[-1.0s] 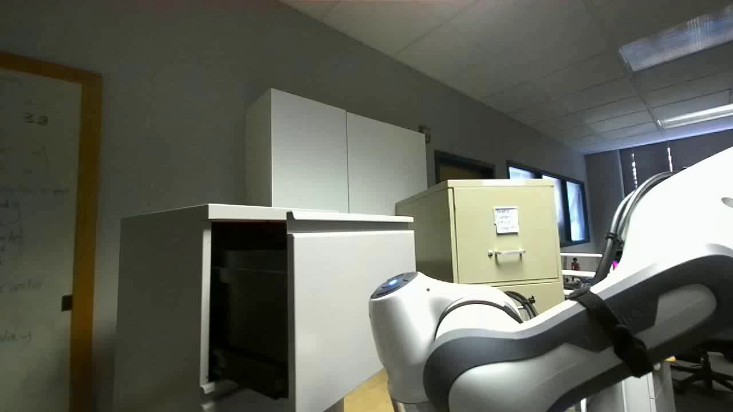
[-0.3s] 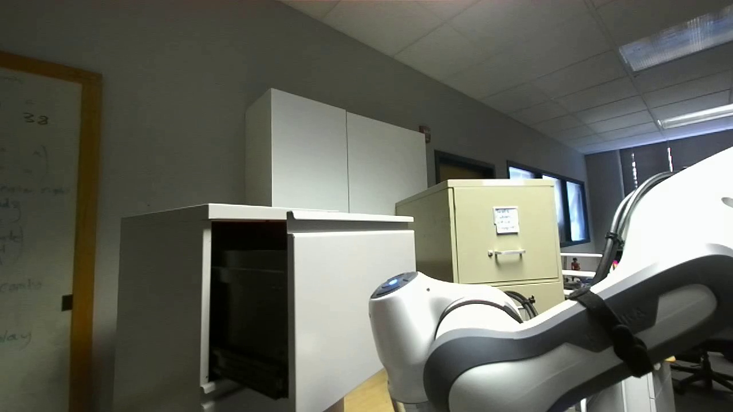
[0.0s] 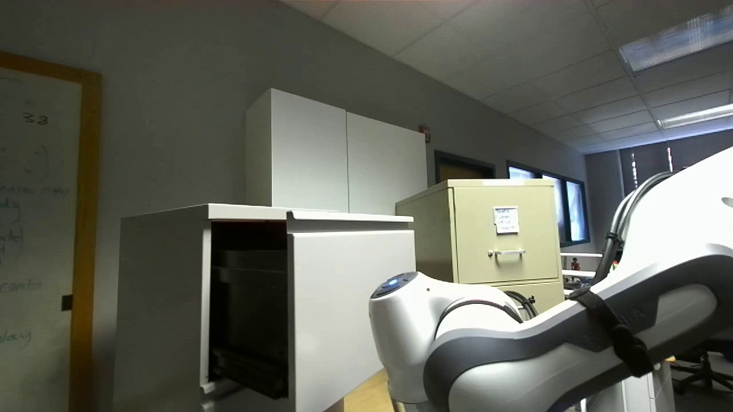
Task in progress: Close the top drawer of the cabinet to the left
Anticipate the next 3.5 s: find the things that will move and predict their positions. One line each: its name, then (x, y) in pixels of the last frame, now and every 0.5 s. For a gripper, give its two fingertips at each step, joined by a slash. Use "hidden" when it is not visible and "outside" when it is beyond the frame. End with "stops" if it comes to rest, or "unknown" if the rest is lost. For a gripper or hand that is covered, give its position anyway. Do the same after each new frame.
white cabinet drawer: (318, 304) (318, 304) (318, 304) (318, 304) (318, 304) (318, 304) (310, 303) (286, 300)
gripper: outside outside outside outside (439, 365)/(431, 376) (390, 312)/(390, 313) (351, 293)/(351, 293) (315, 289)/(314, 289)

